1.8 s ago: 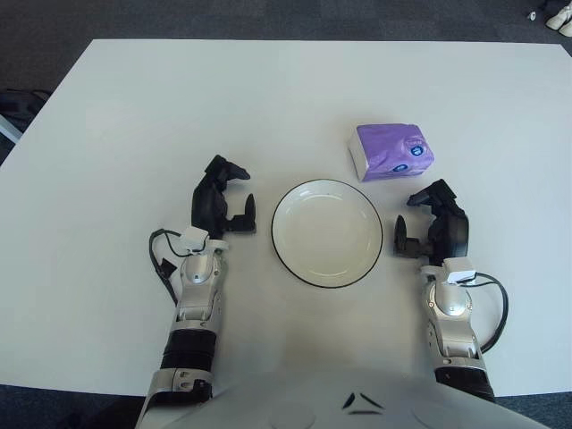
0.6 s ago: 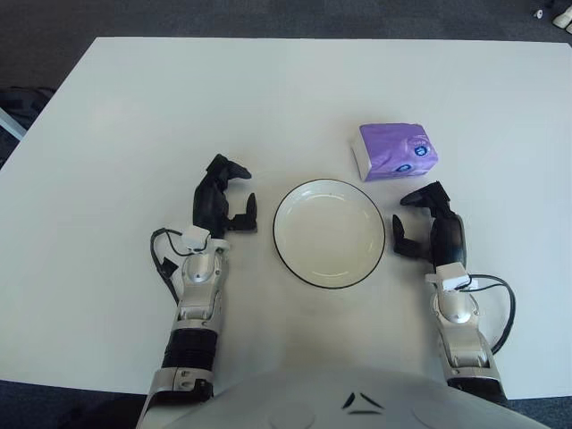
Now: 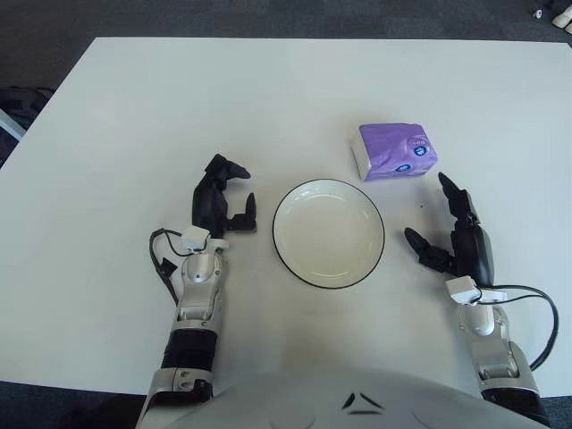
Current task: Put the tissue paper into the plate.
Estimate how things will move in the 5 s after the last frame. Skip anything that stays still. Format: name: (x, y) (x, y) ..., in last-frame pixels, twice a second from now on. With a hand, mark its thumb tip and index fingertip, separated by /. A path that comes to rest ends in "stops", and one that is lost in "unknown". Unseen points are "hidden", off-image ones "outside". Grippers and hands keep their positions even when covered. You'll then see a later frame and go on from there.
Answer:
right robot hand: (406, 229)/(440, 173) (425, 223)/(478, 151) (438, 211)/(489, 121) (451, 188)/(481, 84) (454, 176)/(453, 72) (445, 176)/(424, 85) (435, 177)/(399, 99) (427, 173)/(389, 100) (420, 170)/(379, 102) (416, 164)/(373, 102) (419, 161)/(372, 101)

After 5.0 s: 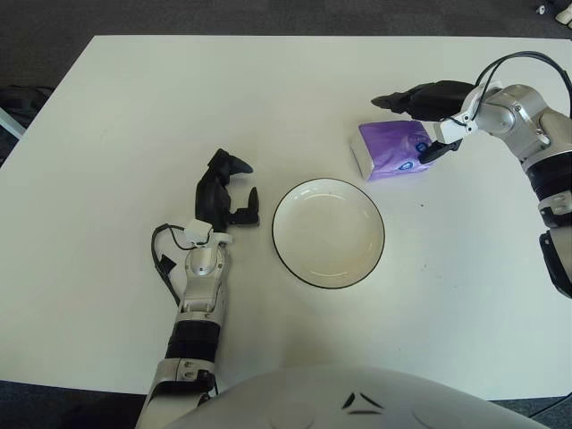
purple tissue pack: (393, 151) (393, 151) (393, 151) (393, 151) (393, 151) (392, 151) (389, 149) (387, 145) (384, 142) (381, 138) (378, 137)
right robot hand: (419, 161)/(372, 101) (420, 160)/(370, 104) (418, 170)/(366, 114) (417, 178)/(361, 121) (414, 186)/(358, 127) (408, 192)/(355, 132) (399, 188)/(352, 127) (390, 182)/(350, 120) (384, 177)/(349, 114) (377, 174)/(347, 109) (368, 170)/(344, 108)

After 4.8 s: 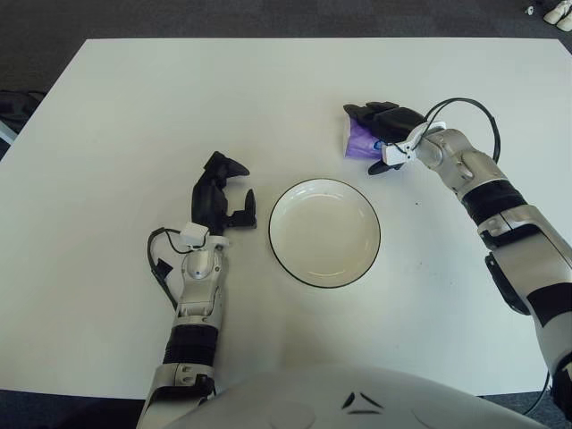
purple tissue pack: (378, 137) (378, 137) (378, 137) (380, 139) (381, 142) (386, 142) (379, 137) (381, 126) (371, 134) (361, 142) (351, 149)
right robot hand: (369, 173)/(344, 107) (367, 167)/(345, 110) (365, 161)/(345, 113) (366, 163)/(347, 117) (367, 165)/(348, 122) (369, 162)/(357, 118) (365, 151)/(361, 104) (374, 138)/(374, 86) (368, 153)/(362, 96) (363, 169)/(349, 107) (357, 184)/(337, 117)

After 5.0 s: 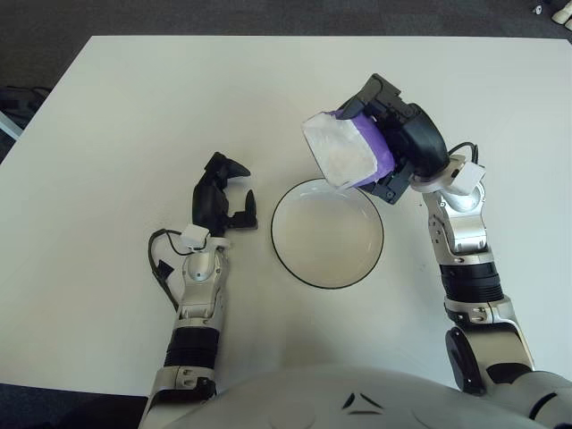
purple tissue pack: (351, 149) (347, 169) (344, 188) (336, 201) (324, 208) (324, 219) (324, 226) stops
right robot hand: (357, 184)/(337, 117) (359, 200)/(328, 144) (361, 216)/(319, 170) (355, 229)/(305, 178) (344, 239)/(288, 161) (354, 243)/(291, 155) (356, 236)/(299, 137) (366, 194)/(338, 97) (394, 149)/(389, 79) (406, 138)/(403, 105) (414, 132)/(412, 130)

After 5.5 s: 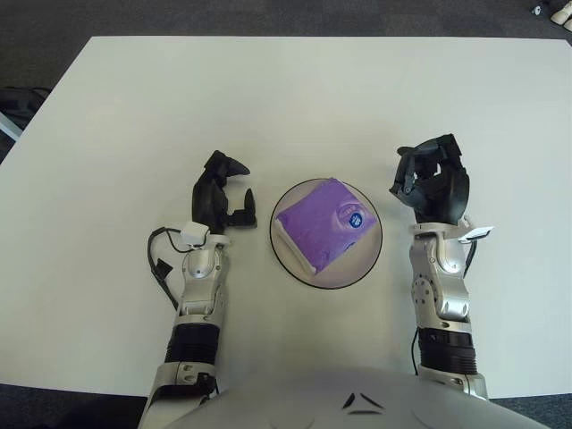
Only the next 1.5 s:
right robot hand: (408, 151)/(402, 153) (404, 160)/(398, 161) (399, 170)/(395, 170) (396, 175)/(392, 175)

